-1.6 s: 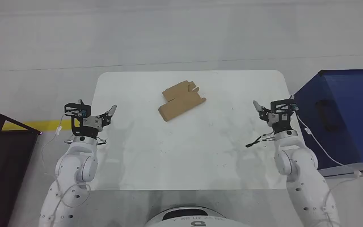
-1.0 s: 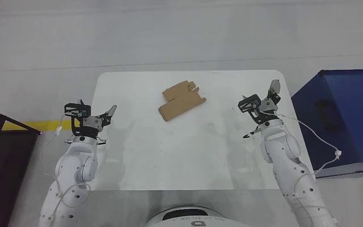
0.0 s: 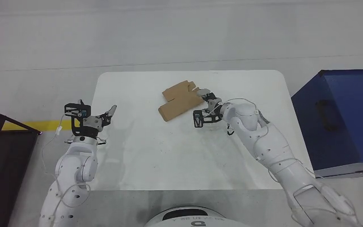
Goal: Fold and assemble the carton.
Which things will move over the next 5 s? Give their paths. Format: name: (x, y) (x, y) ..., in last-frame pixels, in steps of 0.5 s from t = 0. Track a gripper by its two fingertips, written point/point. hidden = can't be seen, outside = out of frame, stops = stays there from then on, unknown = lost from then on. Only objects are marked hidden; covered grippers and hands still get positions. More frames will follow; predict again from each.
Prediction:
brown cardboard carton: (181, 100) (181, 100) (181, 100) (177, 96) (174, 87) (173, 83) (182, 88) (197, 93) (193, 103) (182, 111) (177, 122)
robot's left gripper: (80, 101)/(117, 106) (80, 101)/(117, 106) (80, 101)/(117, 106) (80, 101)/(117, 106) (80, 101)/(117, 106) (80, 101)/(117, 106) (80, 101)/(117, 106) (80, 101)/(117, 106) (92, 96)/(128, 104) (154, 109)/(155, 133) (166, 117)/(154, 136)
robot's right gripper: (202, 112)/(200, 90) (202, 106)/(199, 93) (199, 105)/(197, 97) (191, 86)/(191, 86) (187, 83)/(187, 83) (184, 77)/(184, 77) (201, 86)/(201, 86) (219, 85)/(219, 86) (213, 93)/(213, 93) (198, 105)/(198, 105) (192, 114)/(192, 114)

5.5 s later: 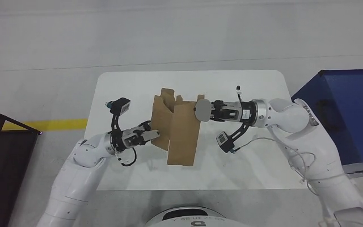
brown cardboard carton: (176, 127) (177, 123) (164, 106) (169, 96) (172, 95) (173, 99) (153, 94) (149, 93) (164, 99) (155, 74) (156, 76)
robot's left gripper: (166, 120)/(158, 134) (167, 122)/(167, 122) (153, 109)/(153, 109) (159, 100)/(159, 100) (163, 99)/(163, 99) (165, 102)/(165, 102) (146, 101)/(145, 101) (151, 102)/(151, 102) (169, 117)/(169, 117) (156, 93)/(156, 92) (158, 104)/(158, 104)
robot's right gripper: (193, 110)/(193, 110) (194, 107)/(194, 107) (234, 76)/(265, 53) (241, 88)/(281, 62) stops

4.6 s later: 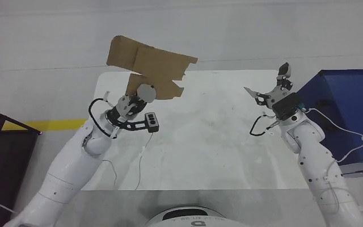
brown cardboard carton: (151, 68) (157, 79) (162, 90) (168, 101) (167, 110) (170, 111) (178, 109) (185, 111) (195, 98) (208, 78) (209, 74)
robot's left gripper: (154, 86)/(153, 86) (158, 104)/(158, 104) (149, 86)/(149, 86) (157, 101)/(157, 101) (154, 101)/(154, 101) (157, 108)/(157, 107) (169, 108)/(169, 108) (173, 110)/(173, 110) (166, 110)/(164, 93) (150, 116)/(129, 75) (152, 119)/(139, 83)
robot's right gripper: (243, 89)/(282, 63) (243, 89)/(282, 63) (243, 89)/(282, 63) (243, 89)/(282, 63) (240, 90)/(279, 64) (217, 123)/(235, 81) (195, 135)/(202, 94) (187, 120)/(190, 102) (192, 104)/(192, 104) (221, 76)/(221, 75) (224, 77)/(224, 76)

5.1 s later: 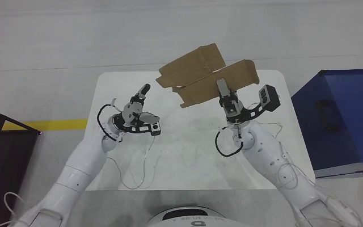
brown cardboard carton: (206, 75) (206, 72) (207, 67) (205, 65) (200, 70) (196, 71) (193, 72) (187, 77) (181, 83) (177, 88) (179, 96)
robot's left gripper: (156, 118)/(149, 84) (174, 108)/(172, 79) (176, 114)/(168, 88) (169, 112)/(153, 87) (166, 98)/(168, 98) (167, 88)/(169, 88) (173, 86)/(173, 86) (173, 85)/(173, 85) (167, 86)/(168, 86) (162, 99)/(162, 99) (166, 105)/(167, 105)
robot's right gripper: (220, 78)/(220, 78) (214, 78)/(214, 78) (220, 68)/(220, 68) (222, 64)/(222, 64) (214, 66)/(214, 66) (207, 69)/(207, 69) (206, 69)/(206, 69) (203, 68)/(203, 68) (222, 68)/(214, 63) (219, 76)/(227, 51) (204, 94)/(215, 63)

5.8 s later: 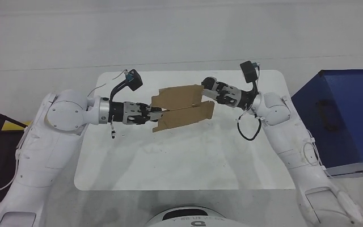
brown cardboard carton: (182, 107) (183, 107) (186, 108) (194, 104) (189, 87) (175, 88) (175, 88) (175, 89) (175, 93) (176, 96) (175, 96)
robot's left gripper: (163, 115)/(163, 115) (164, 114)/(164, 114) (165, 114)/(166, 115) (151, 100)/(157, 116) (163, 113)/(164, 119) (171, 98)/(155, 96) (168, 97)/(152, 93) (163, 93)/(145, 92) (155, 90)/(139, 87) (151, 90)/(151, 90) (153, 91)/(153, 91)
robot's right gripper: (202, 94)/(202, 82) (200, 95)/(199, 88) (197, 93)/(197, 93) (203, 91)/(203, 91) (209, 68)/(209, 67) (188, 78)/(188, 78) (187, 85)/(187, 84) (191, 81)/(191, 81) (191, 85)/(191, 85) (190, 87)/(190, 87) (186, 89)/(186, 88)

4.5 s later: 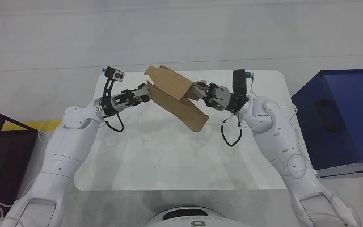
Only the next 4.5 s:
brown cardboard carton: (176, 96) (175, 96) (177, 96) (180, 100) (181, 99) (183, 95) (189, 94) (199, 92) (200, 93) (195, 96)
robot's left gripper: (151, 90)/(151, 90) (153, 91)/(153, 91) (156, 94)/(156, 94) (158, 96)/(158, 96) (159, 98)/(158, 97) (157, 102)/(153, 106) (158, 105)/(166, 100) (154, 99)/(154, 98) (146, 96)/(151, 97) (150, 89)/(168, 86)
robot's right gripper: (190, 87)/(190, 87) (186, 89)/(186, 88) (181, 99)/(190, 78) (180, 97)/(191, 73) (185, 84)/(185, 83) (191, 84)/(191, 83) (188, 88)/(188, 88) (196, 82)/(197, 82) (198, 83)/(198, 83) (189, 87)/(189, 87)

